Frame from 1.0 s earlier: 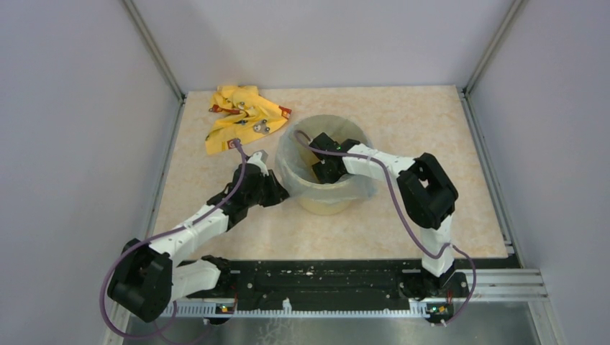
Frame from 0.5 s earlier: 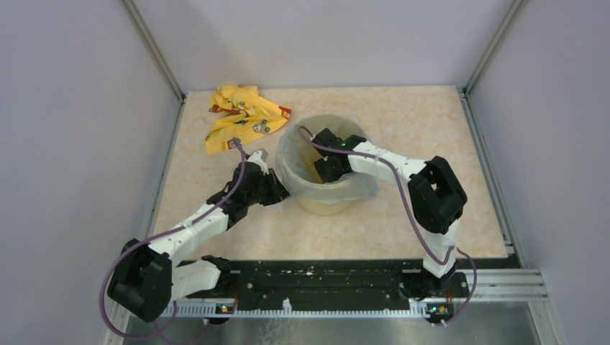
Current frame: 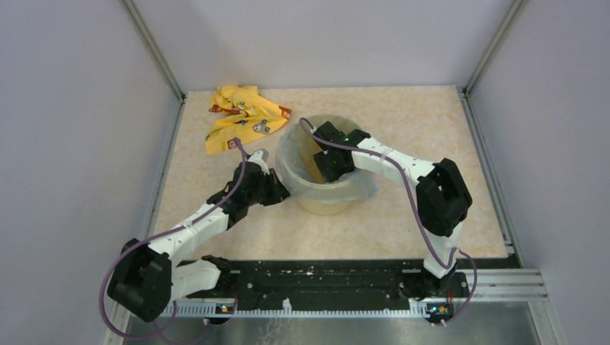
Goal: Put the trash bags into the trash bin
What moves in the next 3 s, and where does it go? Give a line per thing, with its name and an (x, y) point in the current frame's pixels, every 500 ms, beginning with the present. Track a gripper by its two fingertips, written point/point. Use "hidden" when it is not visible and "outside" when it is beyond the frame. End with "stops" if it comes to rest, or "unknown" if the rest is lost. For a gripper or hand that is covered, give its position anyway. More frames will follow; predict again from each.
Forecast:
robot's left gripper: (286, 193)/(290, 193) (283, 190)/(290, 189) (263, 174)/(281, 171) (253, 147)/(280, 148) (261, 142)/(287, 149) stops
robot's right gripper: (332, 183)/(349, 175) (329, 169)/(348, 161) (329, 155)/(353, 146) (330, 137)/(360, 127) (355, 136)/(385, 128) (369, 141)/(398, 136) (369, 139)/(398, 134)

